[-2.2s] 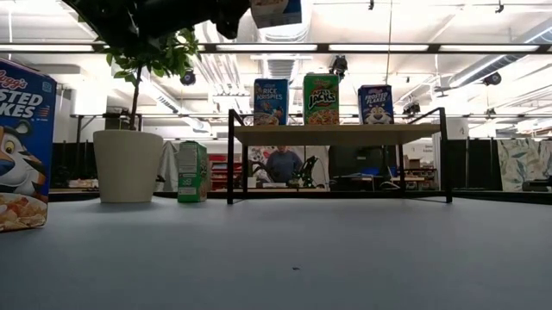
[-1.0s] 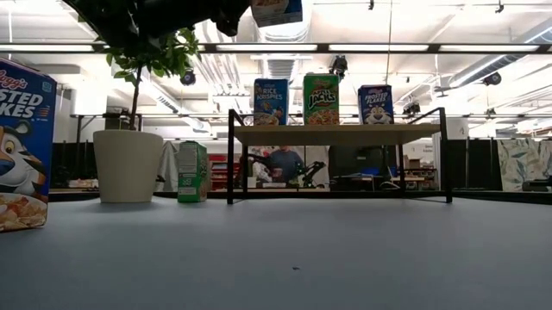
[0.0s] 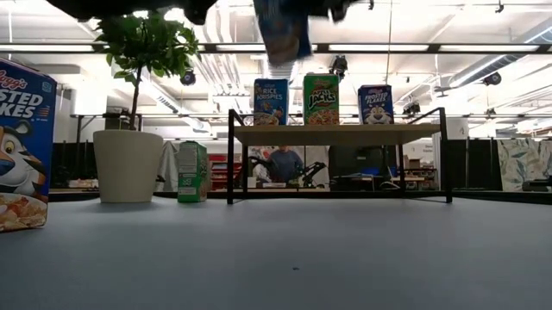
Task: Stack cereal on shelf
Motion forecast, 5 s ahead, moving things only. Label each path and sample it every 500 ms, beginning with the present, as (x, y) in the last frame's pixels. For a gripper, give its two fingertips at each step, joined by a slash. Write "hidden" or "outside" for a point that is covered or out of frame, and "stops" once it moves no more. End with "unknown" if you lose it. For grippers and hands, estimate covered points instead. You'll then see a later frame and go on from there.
blue Rice Krispies box: (283, 28) (270, 84) (271, 88) (272, 91) (273, 94) (273, 94) (271, 95) stops
robot's left gripper: outside outside outside outside (223, 2)/outside stops
robot's right gripper: (288, 9)/(291, 12) (273, 69)/(279, 69) (272, 82)/(279, 81) (275, 71)/(283, 71) (281, 42)/(287, 44) (301, 55)/(301, 55) (298, 74)/(298, 74) (293, 66)/(293, 66) (278, 53)/(278, 53) (283, 71)/(283, 71) (289, 69)/(289, 69)

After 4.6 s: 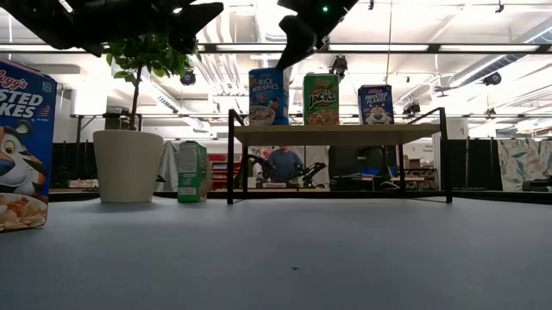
blue Frosted Flakes box: (17, 146) (17, 146) (17, 146) (17, 146) (17, 146) (17, 146) (17, 146) (23, 139) (51, 106) (298, 27) (349, 19)
robot's left gripper: (223, 6)/outside (222, 6)/outside (223, 6)/outside (226, 34)/(223, 17) (186, 42)/(188, 14) (47, 61)/(68, 30) outside/(16, 61) outside (28, 83)/(30, 75) (276, 1)/outside outside
robot's right gripper: (285, 69)/(285, 69) (292, 70)/(292, 70) (285, 48)/(285, 48) (295, 9)/(295, 9) (329, 7)/(329, 7) (345, 15)/(345, 15) outside (350, 5)/(350, 5) outside outside outside

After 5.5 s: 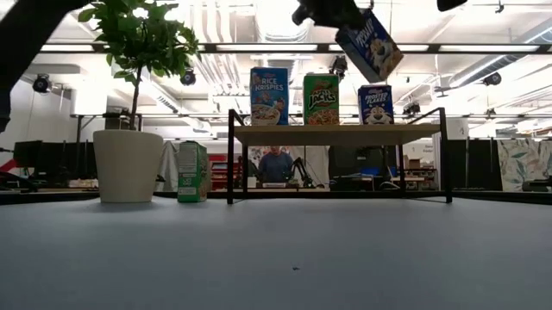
blue Frosted Flakes box: (369, 46) (375, 67) (375, 80) (373, 87) (365, 92) (379, 91) stops
robot's left gripper: (354, 24)/(362, 21) (361, 47)/(368, 46) (364, 60)/(372, 59) (365, 61)/(374, 60) (370, 66)/(381, 64) (370, 63)/(382, 60) (368, 64)/(380, 62) (368, 59)/(379, 57) (363, 2)/outside (347, 19)/(352, 15) outside
robot's right gripper: outside outside outside outside outside outside outside outside (414, 50)/(414, 50) (399, 73)/(399, 73) (385, 74)/(385, 74)

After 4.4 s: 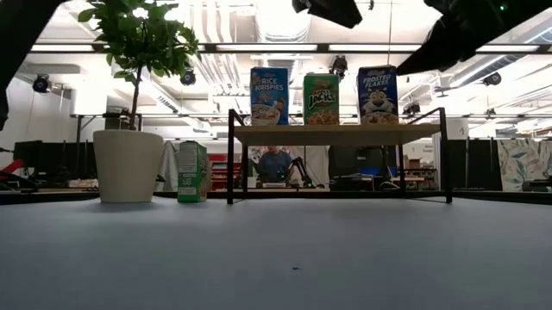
robot's left gripper: (352, 22)/(356, 19) outside (268, 7)/(269, 0) (262, 11)/(263, 5) (262, 15)/(262, 9) stops
robot's right gripper: (401, 69)/(401, 69) (388, 73)/(388, 73) (368, 73)/(368, 73) (368, 36)/(368, 36) (376, 51)/(376, 54) (376, 69)/(373, 72) (376, 72)/(375, 73) (383, 76)/(381, 76) (381, 76)/(379, 77) (379, 77)/(378, 77) (378, 65)/(376, 65)

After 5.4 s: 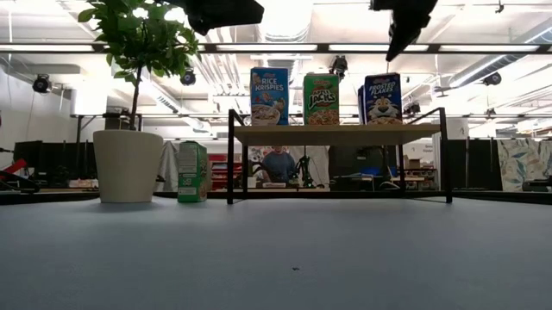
blue Frosted Flakes box: hidden hidden hidden hidden hidden hidden hidden hidden (7, 108) (113, 71) (219, 34)
robot's left gripper: (261, 19)/(261, 13) (260, 21)/(260, 16) (259, 22)/(260, 17) (249, 40)/(251, 31) (139, 6)/outside outside outside outside outside outside outside
robot's right gripper: (389, 53)/(388, 56) (396, 87)/(396, 87) (395, 85)/(395, 85) (384, 49)/(384, 49) (373, 20)/(373, 20) (372, 25)/(372, 25) (373, 25)/(373, 26) (374, 27)/(374, 27) (375, 27)/(375, 27) (390, 36)/(390, 36) (416, 26)/(416, 26)

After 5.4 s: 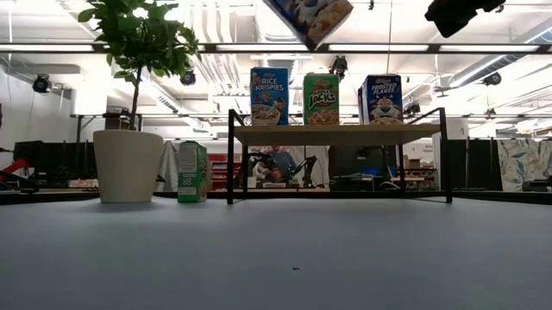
blue Frosted Flakes box: (304, 5) (322, 1) (338, 13) (356, 54) (360, 74) (360, 81) (362, 87) (364, 91) (367, 92) (372, 93) (376, 93)
robot's left gripper: outside outside outside (346, 37)/(351, 37) (350, 54)/(354, 53) (349, 65)/(354, 64) (351, 78)/(357, 78) (354, 73)/(363, 72) (355, 68)/(364, 68) (358, 63)/(367, 62) (337, 46)/(344, 41)

